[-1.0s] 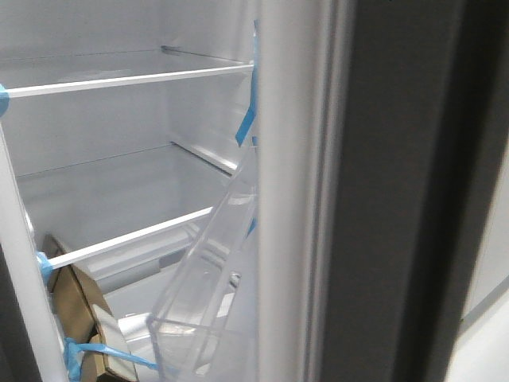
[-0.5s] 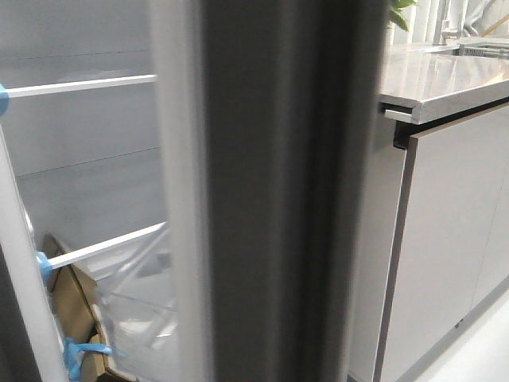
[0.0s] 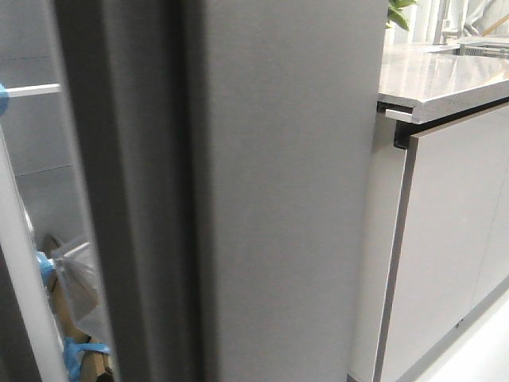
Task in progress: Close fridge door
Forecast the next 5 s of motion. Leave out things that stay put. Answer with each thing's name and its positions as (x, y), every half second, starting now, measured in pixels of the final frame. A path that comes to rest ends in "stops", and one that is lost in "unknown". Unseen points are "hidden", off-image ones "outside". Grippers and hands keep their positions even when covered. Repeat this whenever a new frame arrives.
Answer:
dark gray fridge door: (225, 186) (192, 183) (185, 183) stops

